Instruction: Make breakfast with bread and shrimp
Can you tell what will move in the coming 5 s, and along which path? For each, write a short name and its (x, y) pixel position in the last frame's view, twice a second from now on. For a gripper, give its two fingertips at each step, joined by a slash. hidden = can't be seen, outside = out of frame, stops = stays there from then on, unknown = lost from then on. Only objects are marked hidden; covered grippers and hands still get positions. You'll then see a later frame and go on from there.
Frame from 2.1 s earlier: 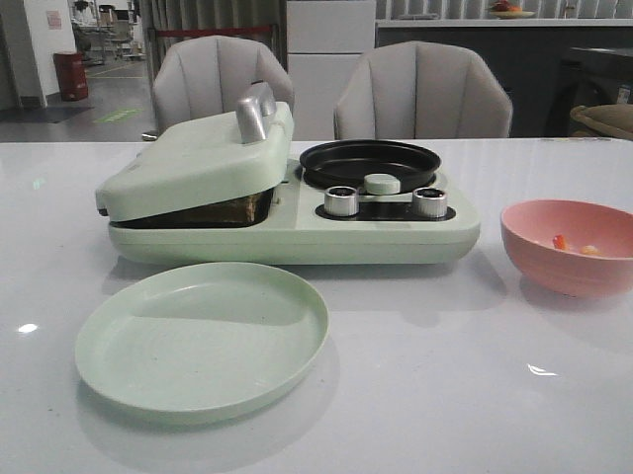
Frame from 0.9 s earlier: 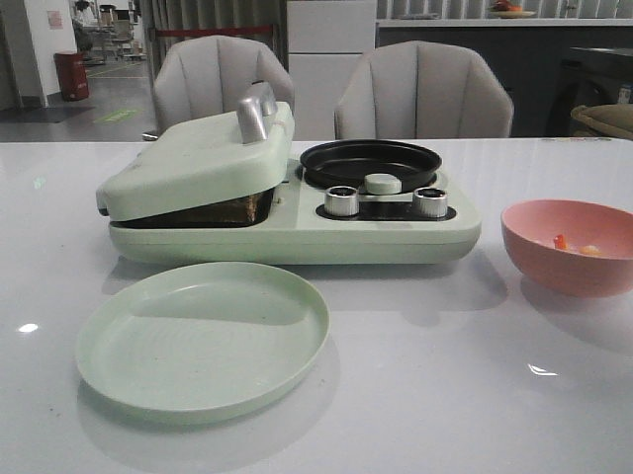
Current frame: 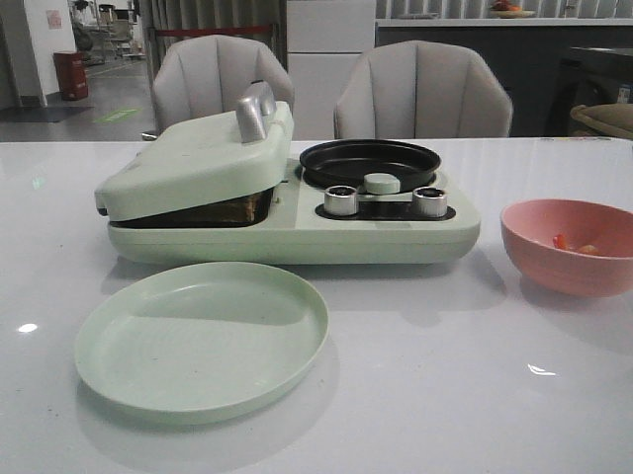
pink bowl: (577, 248) (577, 248) (576, 236) (555, 156) (433, 58) (408, 53) (384, 51) (358, 74) (371, 82) (428, 46) (483, 105)
shrimp: (577, 251) (577, 251) (574, 242) (551, 163) (432, 79) (407, 85) (386, 91) (361, 154) (359, 173) stops
robot's right gripper: outside (628, 225)/outside outside (610, 192)/(629, 201) (460, 50)/(476, 56) (446, 54)/(462, 56) (429, 33)/(445, 28) (380, 44)/(393, 31) (414, 78)/(430, 78) (460, 45)/(477, 49) (602, 100)/(624, 105)

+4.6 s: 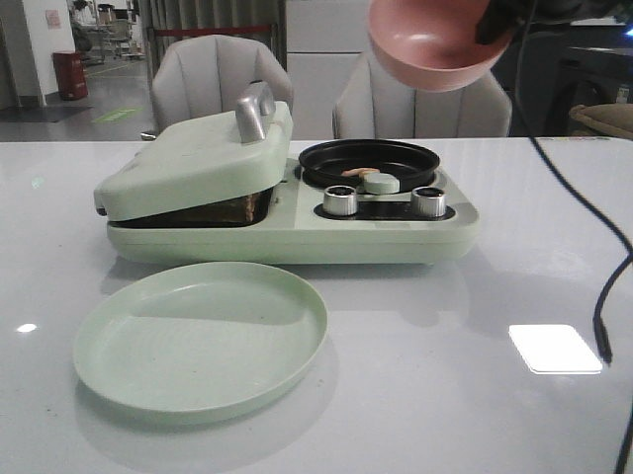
pink bowl: (440, 38) (493, 122) (546, 207) (572, 238) (590, 248) stops
robot's right gripper: (488, 36)/(506, 40) (607, 125)/(629, 131) (608, 214)/(631, 219) outside outside outside outside outside outside outside outside

